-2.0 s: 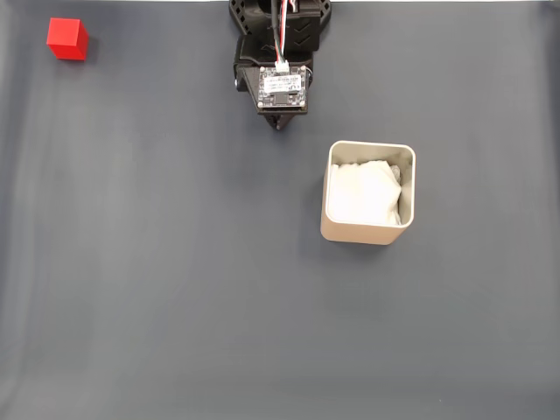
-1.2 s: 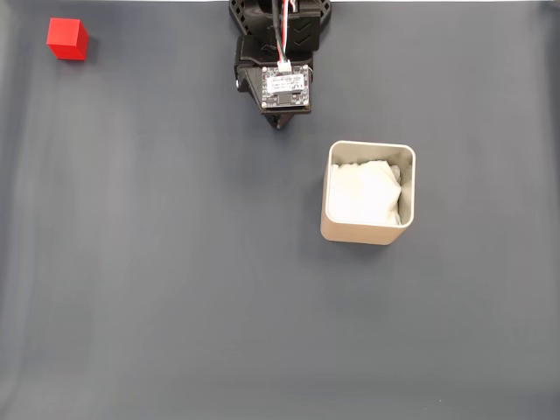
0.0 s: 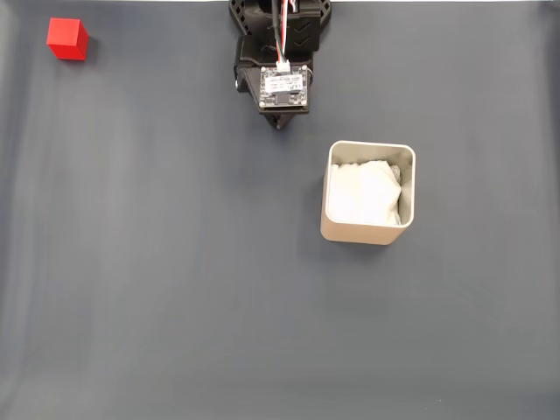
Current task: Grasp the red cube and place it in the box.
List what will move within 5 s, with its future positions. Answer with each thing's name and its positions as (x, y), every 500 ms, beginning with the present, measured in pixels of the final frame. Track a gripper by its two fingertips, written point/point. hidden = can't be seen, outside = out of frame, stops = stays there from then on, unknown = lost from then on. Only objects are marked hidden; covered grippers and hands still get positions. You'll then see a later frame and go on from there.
black gripper: (276, 128)/(280, 129) (269, 157)/(276, 157) (197, 149)/(206, 153) (91, 102)/(99, 109) (45, 46)/(49, 50) (41, 13)/(44, 24) (62, 2)/(74, 37) (63, 0)/(70, 53) (62, 0)/(58, 63) (63, 1)/(48, 74) (57, 3)/(34, 76)

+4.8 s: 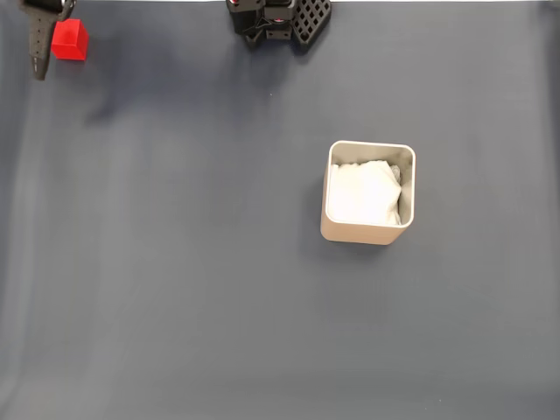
red cube: (67, 39) (67, 39) (67, 39) (67, 39) (67, 39) (67, 39) (67, 39) (70, 33) (72, 31) (79, 45) (84, 90)
black gripper: (61, 3)/(39, 80) (52, 3)/(26, 72) (58, 2)/(35, 65) (62, 5)/(40, 65) (63, 11)/(42, 71) (66, 15)/(44, 75) (68, 16)/(48, 76) (70, 17)/(64, 53) (73, 18)/(69, 48) (78, 32)/(81, 63) (77, 79)/(96, 108)

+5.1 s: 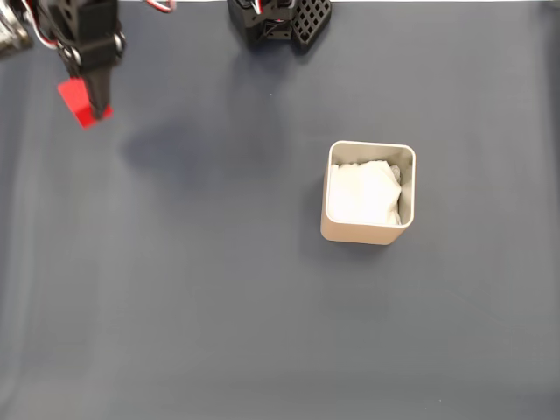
red cube: (85, 101) (148, 152) (230, 168) (299, 173) (335, 169) (348, 172) (362, 174) (374, 176) (373, 192) (372, 200) (372, 200)
black gripper: (77, 90)/(99, 118) (132, 136)/(172, 163) (211, 161)/(254, 170) (278, 174)/(323, 168) (314, 173)/(356, 159) (328, 177)/(369, 161) (342, 180)/(382, 163) (353, 182)/(394, 165) (362, 193)/(432, 160) (365, 199)/(449, 156) (363, 204)/(443, 163)

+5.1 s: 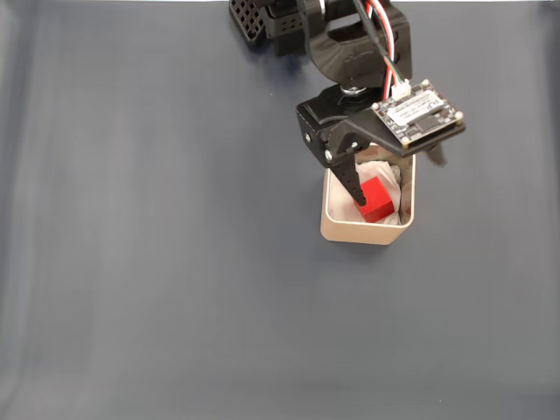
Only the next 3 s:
black gripper: (363, 205)/(442, 165) (318, 199)/(325, 197) (270, 168)/(278, 169) (262, 150)/(268, 151) (262, 139)/(268, 142) (268, 137)/(272, 139) (271, 129)/(276, 129)

